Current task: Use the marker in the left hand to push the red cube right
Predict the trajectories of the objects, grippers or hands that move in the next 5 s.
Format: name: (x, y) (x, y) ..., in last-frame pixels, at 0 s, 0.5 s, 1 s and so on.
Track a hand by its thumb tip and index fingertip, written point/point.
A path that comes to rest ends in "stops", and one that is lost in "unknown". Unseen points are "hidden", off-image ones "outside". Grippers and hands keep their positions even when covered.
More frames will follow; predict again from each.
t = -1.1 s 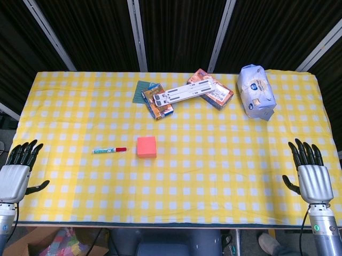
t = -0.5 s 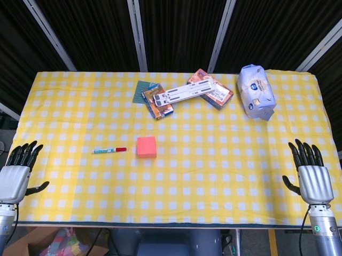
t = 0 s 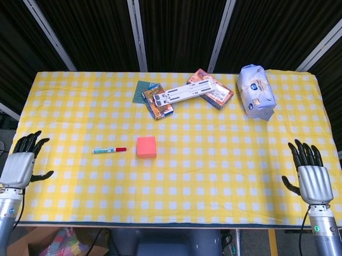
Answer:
marker with red cap: (110, 150) (110, 150) (110, 150) (110, 150) (110, 150) (110, 148) (120, 148) (138, 150) (144, 151) (149, 152) (164, 158)
red cube: (146, 147) (146, 147) (146, 147) (146, 147) (146, 147) (146, 147) (153, 149) (164, 153) (170, 155) (175, 157) (188, 163)
left robot hand: (53, 172)/(49, 139) (75, 155)/(74, 139) (94, 152)/(94, 141) (103, 154)/(103, 145) (105, 153)/(104, 148) (104, 151)/(104, 146) (114, 151)/(114, 146) (133, 152)/(133, 148) (138, 152)/(139, 148) (143, 154)/(144, 149) (157, 159)/(158, 154)

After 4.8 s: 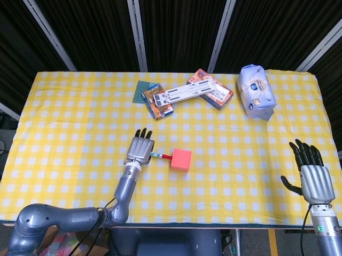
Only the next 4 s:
marker with red cap: (157, 155) (175, 162) (172, 161) (180, 164) (189, 168) (180, 163) (140, 153) (116, 151) (110, 153)
red cube: (181, 160) (199, 167) (200, 168) (204, 169) (215, 174) stops
left robot hand: (150, 156)/(151, 151) (168, 163)/(169, 158) (165, 162)/(166, 157) (172, 165)/(174, 160) (181, 169)/(183, 164) (172, 164)/(174, 159) (132, 155)/(133, 150) (109, 153)/(110, 148) (102, 156)/(102, 147)

